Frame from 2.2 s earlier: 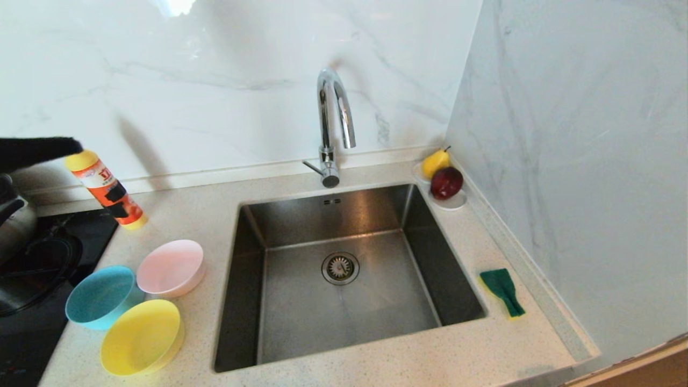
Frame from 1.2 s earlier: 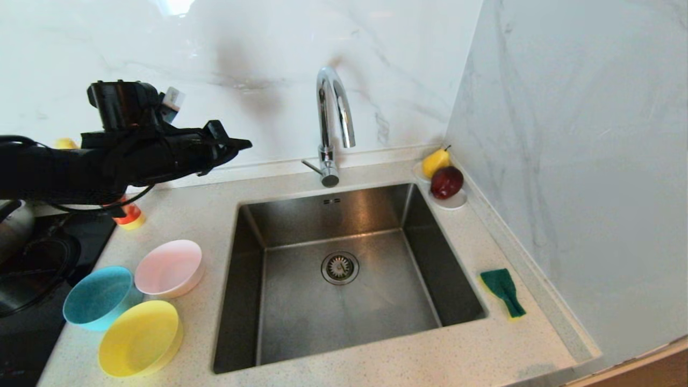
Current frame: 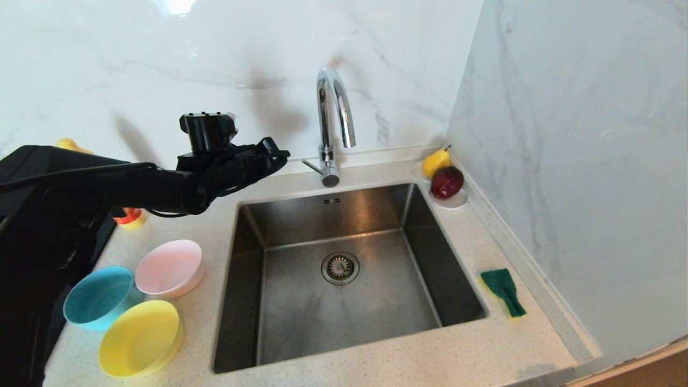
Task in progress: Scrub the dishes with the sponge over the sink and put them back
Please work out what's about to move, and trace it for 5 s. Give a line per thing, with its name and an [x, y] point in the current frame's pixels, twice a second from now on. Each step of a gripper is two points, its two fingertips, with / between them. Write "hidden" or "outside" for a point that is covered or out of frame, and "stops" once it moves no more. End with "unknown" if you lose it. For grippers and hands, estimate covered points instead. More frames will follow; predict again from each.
robot's left gripper: [285, 154]/[285, 153] [289, 157]/[290, 157] [297, 154]/[298, 154] [305, 153]/[305, 153] [305, 156]/[306, 156] [305, 161]/[305, 160] [306, 170]/[306, 170] [286, 153]/[287, 153] [238, 96]/[238, 96] [106, 17]/[107, 17] outside

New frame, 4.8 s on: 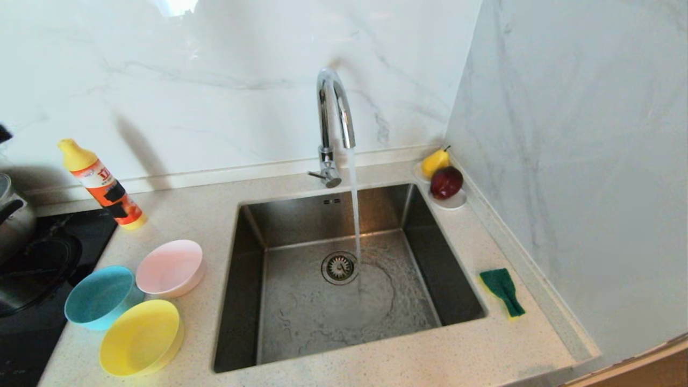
robot's right gripper: outside outside outside outside outside outside outside outside outside [666, 279]/[667, 278] [567, 292]/[596, 272]

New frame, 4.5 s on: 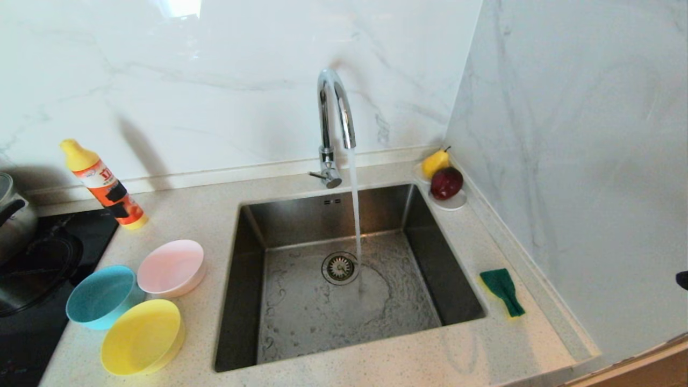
robot's right gripper: [673, 280]/[674, 279] [570, 289]/[598, 270] [533, 322]/[571, 297] [517, 342]/[557, 316] [500, 341]/[540, 317] [491, 337]/[531, 315] [487, 321]/[527, 302] [485, 312]/[524, 294] [487, 309]/[524, 293] [503, 300]/[509, 298] [511, 300]/[512, 300]

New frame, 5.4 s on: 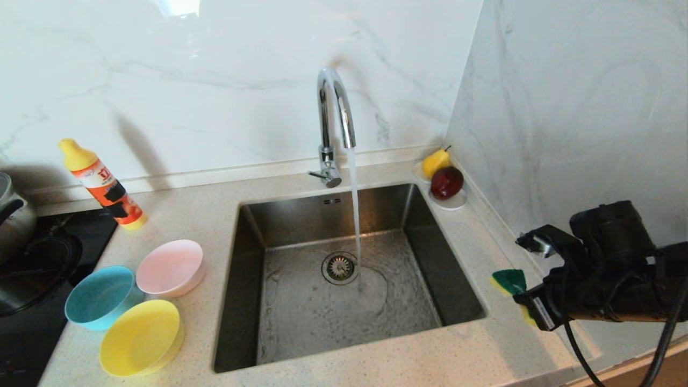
green and yellow sponge: [517, 297] [505, 311] [493, 313] [471, 307] [450, 303] [442, 306] [448, 301] [452, 297] [449, 298] [446, 301] [445, 301]
robot's left gripper: outside outside outside outside outside outside outside [3, 226]/[4, 226] outside outside/[32, 337] outside/[51, 348]
robot's right gripper: [513, 302]/[514, 302] [500, 319]/[501, 318] [487, 322]/[488, 320] [467, 317]/[468, 315] [444, 313]/[446, 312] [438, 316]/[439, 314] [446, 306]/[448, 305] [448, 305]/[449, 304] [446, 308]/[447, 307] stops

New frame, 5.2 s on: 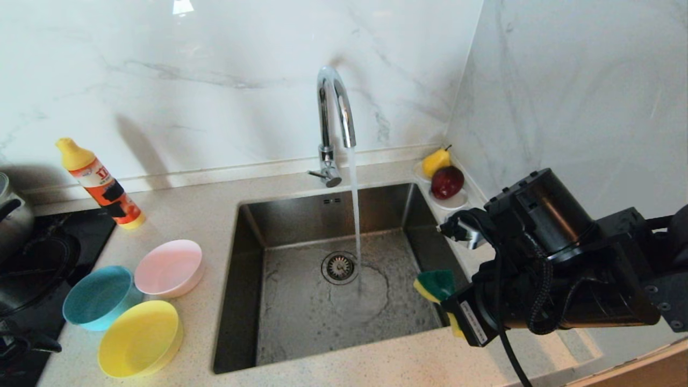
blue bowl: [104, 298] [104, 298] [104, 298] [104, 298] [104, 298] [104, 298] [101, 302] [98, 306] [74, 305] [42, 278] [57, 227]
robot's left gripper: outside/[56, 348] [5, 386]/[62, 334] [6, 358]/[59, 305] [23, 367]/[72, 314] [28, 370]/[79, 318] [43, 371]/[93, 319] [43, 372]/[95, 321] [50, 367]/[89, 330] [50, 334]/[50, 333] [24, 320]/[25, 319] [11, 245]/[12, 244]

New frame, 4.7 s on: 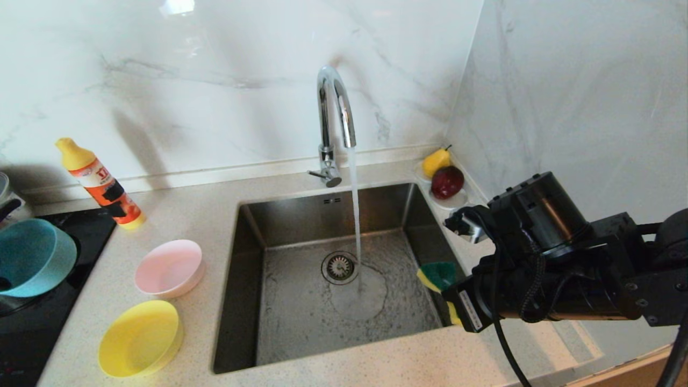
green and yellow sponge: [445, 291] [447, 288] [449, 286] [452, 283] [455, 281] [458, 278] [460, 279] [460, 279] [460, 279] [463, 278] [467, 278]
blue bowl: [28, 258] [88, 205] [222, 214] [264, 218] [305, 222] [343, 226] [349, 232] [344, 231] [318, 213] [285, 173] [271, 143]
robot's left gripper: [2, 287]/[3, 286] [65, 226]/[66, 226] [197, 230]/[198, 229] [273, 232]/[274, 232] [312, 239]/[313, 238] [320, 235]/[321, 235] [325, 241]/[326, 241] [324, 241]/[324, 241] [296, 223]/[296, 223] [253, 180]/[254, 180] [239, 135]/[240, 135]
robot's right gripper: [442, 300]/[444, 299] [443, 295]/[444, 295] [445, 292]/[446, 291] [447, 287]/[449, 286] [453, 285]/[454, 284] [454, 285]/[455, 284] [456, 285]/[458, 285] [457, 284]/[458, 284] [457, 284]/[458, 283] [458, 284]/[459, 283] [464, 285]/[465, 285]

